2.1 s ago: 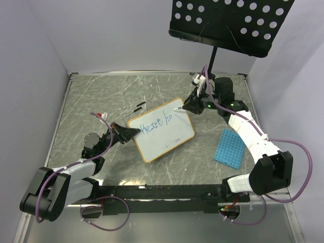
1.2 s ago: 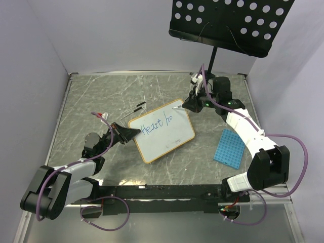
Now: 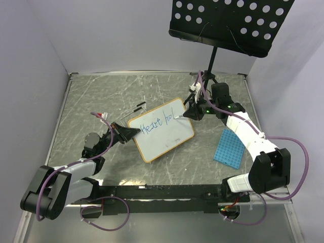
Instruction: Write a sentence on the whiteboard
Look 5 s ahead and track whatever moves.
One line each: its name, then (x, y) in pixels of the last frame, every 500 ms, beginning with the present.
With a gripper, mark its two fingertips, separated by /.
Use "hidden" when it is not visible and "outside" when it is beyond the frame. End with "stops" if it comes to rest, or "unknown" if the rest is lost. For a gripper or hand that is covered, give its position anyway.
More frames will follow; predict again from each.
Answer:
white marker pen: (184, 115) (185, 111) (186, 104) (185, 105) (186, 109) (186, 113) (186, 109) (185, 111) (186, 113) (186, 113) (186, 110)
robot's right gripper: (184, 114)/(184, 113) (184, 110)/(185, 109) (185, 103)/(186, 102) (185, 104)/(186, 103) (185, 111)/(186, 110) (185, 112)/(186, 111) (185, 108)/(186, 107) (184, 109)/(185, 108) (185, 112)/(186, 111) (185, 111)/(186, 110) (185, 109)/(186, 108)

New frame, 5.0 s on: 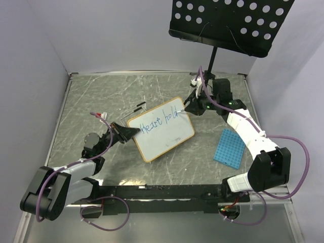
white marker pen: (186, 110) (186, 113) (188, 111) (189, 107) (189, 107) (188, 109) (188, 110) (188, 112) (183, 117) (176, 124) (174, 128)
robot's right gripper: (185, 109)/(186, 108) (186, 112)/(187, 111) (188, 110)/(189, 109) (188, 106)/(189, 105) (187, 106)/(188, 105) (187, 107)/(188, 106) (188, 109)/(189, 108) (187, 112)/(188, 111) (186, 111)/(186, 110) (177, 123)/(177, 122) (175, 127)/(175, 125)

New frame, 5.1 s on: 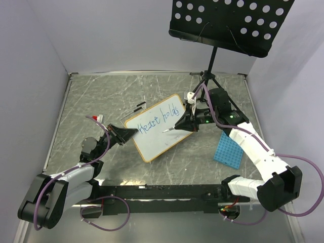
white marker pen: (174, 128) (171, 132) (168, 135) (165, 136) (163, 136) (163, 134) (162, 132) (160, 133) (159, 134) (158, 135) (156, 138)
robot's right gripper: (174, 127)/(175, 125) (172, 131)/(172, 129) (167, 134)/(167, 132) (165, 137)/(165, 135) (163, 136)/(163, 134) (162, 134)/(162, 132) (163, 132)/(163, 130) (160, 132)/(160, 131) (159, 133)/(159, 132) (158, 134)/(158, 133) (156, 137)/(156, 135)

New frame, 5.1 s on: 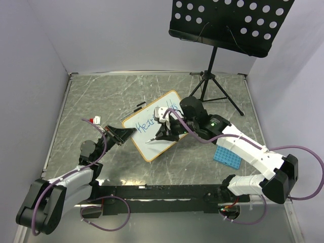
yellow-framed whiteboard: (157, 126) (157, 126) (157, 125) (155, 123) (152, 121) (150, 120) (152, 122) stops
white marker pen: (155, 138) (155, 136) (154, 135) (154, 136) (155, 139) (155, 141) (155, 139) (155, 137) (157, 136) (160, 135) (160, 133)
robot's left gripper: (135, 128)/(135, 128) (136, 128)/(136, 128) (135, 128)/(135, 128) (134, 127)/(134, 127) stops
robot's right gripper: (155, 138)/(155, 136) (154, 136)/(154, 134) (153, 134)/(153, 132) (153, 136)/(153, 134) (155, 139)/(155, 138) (155, 140)/(155, 139) (154, 137)/(155, 136) (155, 136)/(155, 134) (155, 138)/(156, 136) (159, 135)/(159, 134) (160, 132)/(160, 131)

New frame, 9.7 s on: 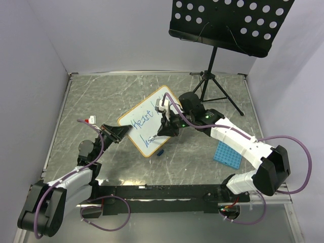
white marker pen: (158, 135) (158, 135) (159, 135) (162, 132) (164, 130) (166, 128) (166, 129) (166, 130) (163, 129) (164, 131) (165, 133)
robot's right gripper: (157, 134)/(158, 132) (157, 133)/(157, 132) (158, 135)/(158, 134) (164, 127)/(164, 126) (167, 126)/(167, 124) (167, 127)/(167, 126) (166, 128)/(167, 127) (167, 129)/(167, 128) (164, 126)/(164, 124) (163, 132)/(163, 130) (163, 133)/(163, 132)

